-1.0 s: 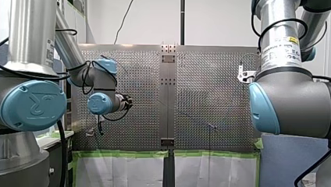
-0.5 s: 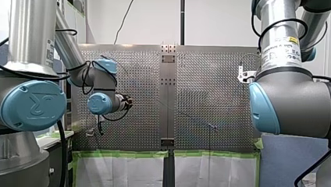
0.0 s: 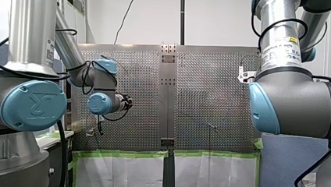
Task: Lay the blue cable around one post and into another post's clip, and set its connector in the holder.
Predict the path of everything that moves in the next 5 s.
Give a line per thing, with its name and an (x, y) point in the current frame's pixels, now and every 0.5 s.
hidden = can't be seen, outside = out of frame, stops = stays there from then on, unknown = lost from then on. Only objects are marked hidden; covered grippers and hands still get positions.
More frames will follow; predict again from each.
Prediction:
robot's right gripper: (247, 79) (246, 79) (247, 79) (247, 79) (247, 79) (249, 79) (251, 79) (255, 80) (261, 79) (246, 70) (234, 75)

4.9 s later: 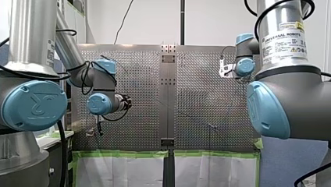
robot's left gripper: (128, 102) (127, 96) (129, 98) (129, 105) (128, 105) (126, 107) (124, 109) (127, 106) stops
robot's right gripper: (237, 74) (226, 85) (213, 97) (195, 100) (183, 103) (168, 106) (167, 108) (170, 107) stops

